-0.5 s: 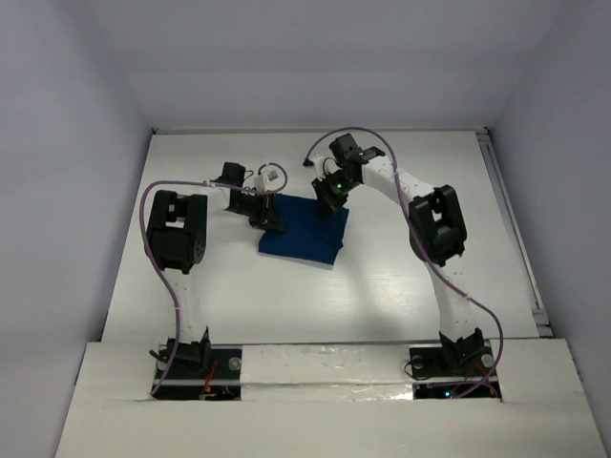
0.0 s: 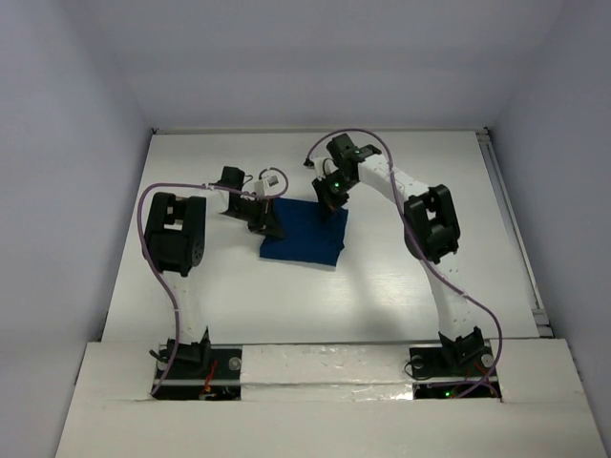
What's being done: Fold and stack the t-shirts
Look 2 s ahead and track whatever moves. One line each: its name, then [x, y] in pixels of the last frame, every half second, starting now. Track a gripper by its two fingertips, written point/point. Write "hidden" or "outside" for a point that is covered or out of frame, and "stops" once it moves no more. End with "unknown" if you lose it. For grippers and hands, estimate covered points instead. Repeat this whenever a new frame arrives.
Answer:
left gripper: [283, 239]/[284, 236] [276, 226]/[278, 222] [246, 173]/[248, 169] [224, 198]/[226, 194] [213, 215]/[215, 212]
right gripper: [322, 219]/[326, 220] [322, 214]/[325, 216] [350, 178]/[353, 181] [415, 182]/[417, 186] [437, 199]/[439, 203]

